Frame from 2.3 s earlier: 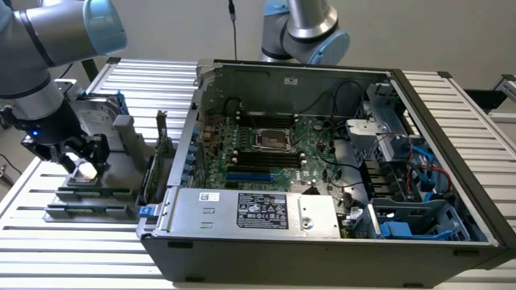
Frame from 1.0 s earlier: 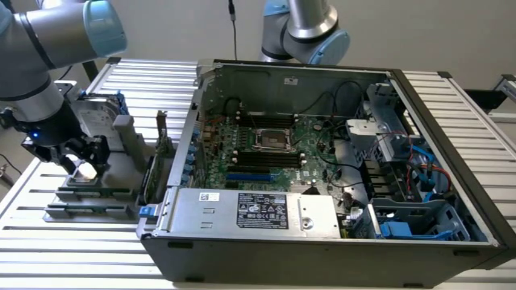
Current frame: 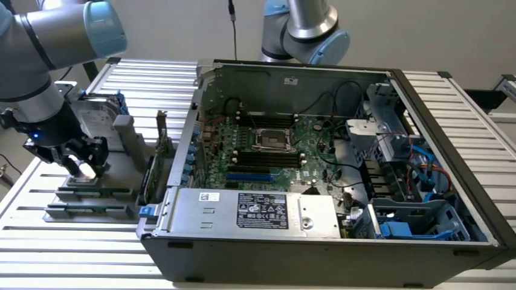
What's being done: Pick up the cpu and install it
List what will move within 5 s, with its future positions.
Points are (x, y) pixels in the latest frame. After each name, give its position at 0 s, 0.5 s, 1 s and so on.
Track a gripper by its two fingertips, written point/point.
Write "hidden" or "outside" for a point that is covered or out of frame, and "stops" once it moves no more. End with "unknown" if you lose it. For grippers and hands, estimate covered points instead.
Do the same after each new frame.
square silver CPU: (85, 172) (85, 172) (85, 172) (83, 170) (82, 168) (80, 166) (79, 164) (74, 157) (69, 150) (64, 142) (62, 132)
gripper: (102, 174)/(76, 174) (100, 175)/(78, 175) (100, 175)/(78, 175) (100, 175)/(78, 174) (99, 174)/(77, 174) (98, 171)/(75, 171) (94, 165)/(71, 165) (89, 158)/(66, 158) (85, 151)/(61, 150) (82, 142)/(57, 141) (81, 133)/(54, 133)

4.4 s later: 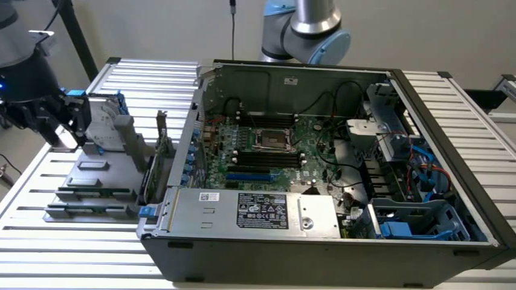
square silver CPU: (64, 143) (63, 134) (65, 125) (69, 115) (81, 109) (92, 103) (104, 97) (116, 92) (131, 91) (147, 90) (162, 89)
gripper: (83, 144)/(58, 143) (81, 135)/(55, 134) (82, 126)/(55, 125) (90, 116)/(62, 115) (99, 106)/(70, 105) (109, 99)/(80, 97) (124, 96)/(94, 95) (138, 95)/(109, 93) (153, 93)/(124, 92) (167, 92)/(138, 90) (182, 91)/(153, 90)

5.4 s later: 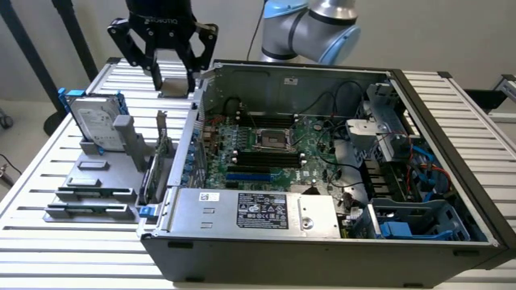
square silver CPU: (174, 88) (189, 86) (204, 85) (217, 84) (228, 82) (236, 81) (243, 82) (250, 82) (257, 83) (264, 85) (270, 86)
gripper: (194, 90)/(165, 89) (208, 90)/(180, 88) (222, 89)/(194, 87) (236, 87)/(208, 86) (244, 85)/(218, 83) (251, 85)/(225, 84) (258, 85)/(233, 84) (263, 85)/(239, 84) (268, 85)/(245, 84) (272, 85)/(250, 84) (280, 87)/(258, 86)

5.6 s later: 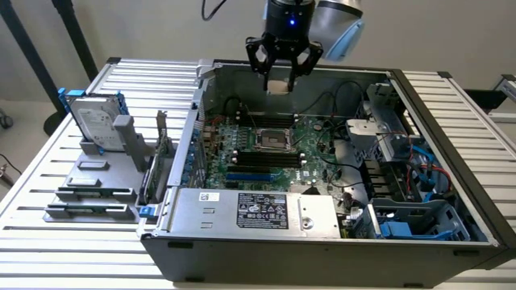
square silver CPU: (278, 87) (279, 91) (278, 96) (278, 99) (277, 100) stops
gripper: (288, 91)/(267, 90) (289, 95)/(268, 94) (288, 100)/(268, 99) (288, 103)/(267, 102) (288, 103)/(267, 102) (288, 103)/(267, 102) (288, 103)/(267, 102) (287, 104)/(267, 103) stops

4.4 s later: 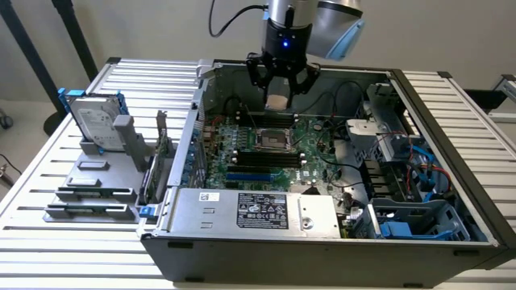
gripper: (287, 107)/(267, 103) (287, 108)/(267, 103) (287, 109)/(268, 104) (287, 111)/(268, 104) (287, 112)/(269, 105) (287, 114)/(270, 105) (287, 115)/(271, 106) (286, 116)/(272, 106) stops

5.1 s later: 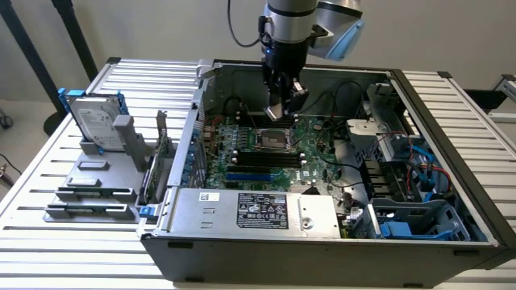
square silver CPU: (276, 112) (277, 114) (277, 114) (278, 115) (278, 116) (277, 120) (276, 123) (275, 127) (274, 130) (274, 134) (274, 136)
gripper: (285, 120)/(275, 108) (284, 121)/(276, 109) (283, 123)/(277, 110) (283, 124)/(278, 110) (282, 125)/(279, 111) (281, 126)/(280, 113) (280, 130)/(280, 116) (278, 136)/(278, 122) (274, 139)/(274, 125) (274, 142)/(273, 128) (274, 144)/(273, 130)

